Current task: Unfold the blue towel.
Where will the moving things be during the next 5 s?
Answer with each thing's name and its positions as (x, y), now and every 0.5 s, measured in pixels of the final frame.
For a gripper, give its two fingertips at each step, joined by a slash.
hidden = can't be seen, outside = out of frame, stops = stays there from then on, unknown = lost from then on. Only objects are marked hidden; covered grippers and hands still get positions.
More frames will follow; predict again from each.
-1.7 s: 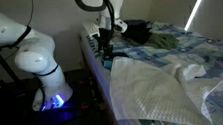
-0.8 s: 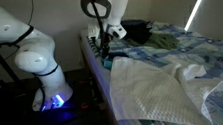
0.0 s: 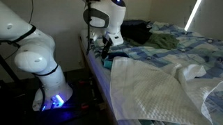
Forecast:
blue striped towel: (117, 60) (117, 60) (117, 60) (116, 59) (116, 56) (118, 52) (121, 47) (128, 43) (134, 39) (136, 34) (138, 30)
gripper: (104, 58)/(108, 49) (106, 58)/(108, 52) (107, 55)/(108, 55) (111, 51)/(111, 51) (115, 49)/(115, 48) (120, 42)/(120, 41) (127, 34)/(127, 34) (134, 26)/(133, 25) (138, 19)/(138, 19) (142, 11)/(142, 11) (147, 3)/(147, 3)

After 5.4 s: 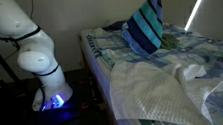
blue striped towel: (144, 29) (159, 34) (157, 38) (153, 41) (147, 45) (141, 48) (137, 50) (133, 52) stops
gripper: outside outside outside (157, 3)/(156, 3) (136, 17)/(135, 17) (125, 23)/(124, 22) (117, 29)/(117, 28) (116, 36)/(112, 34) (122, 39)/(116, 33) (126, 49)/(123, 40) (125, 58)/(126, 48)

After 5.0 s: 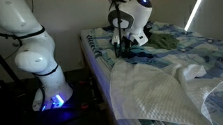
blue striped towel: (132, 52) (132, 52) (132, 52) (133, 52) (133, 50) (131, 45) (130, 40) (128, 35) (128, 35) (127, 33) (128, 29)
gripper: (125, 58)/(126, 48) (128, 59)/(132, 49) (132, 59)/(134, 54) (134, 53)/(134, 53) (131, 42)/(131, 42) (127, 31)/(127, 30) (127, 18)/(127, 18) (128, 9)/(127, 8) (128, 8)/(128, 8) (127, 7)/(127, 7) outside

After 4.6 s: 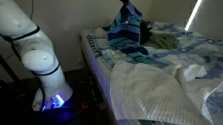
blue striped towel: (127, 33) (129, 27) (128, 22) (127, 17) (125, 14) (124, 10) (127, 11) (135, 17) (132, 17) (124, 16) (117, 14)
gripper: (126, 6)/(126, 6) outside outside outside outside outside outside outside outside outside outside

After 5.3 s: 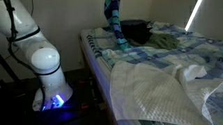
blue striped towel: (114, 12) (113, 12) (111, 8) (113, 5) (121, 10) (122, 12) (127, 15) (133, 18) (137, 20) (138, 21) (140, 21)

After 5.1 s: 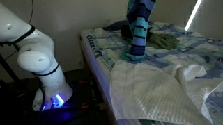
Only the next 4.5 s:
blue striped towel: (140, 22) (136, 18) (131, 11) (126, 6) (128, 8) (141, 12) (157, 17) (163, 34) (158, 47) (158, 52)
gripper: outside outside outside outside outside outside outside outside (165, 28)/(166, 28) (164, 39)/(164, 38)

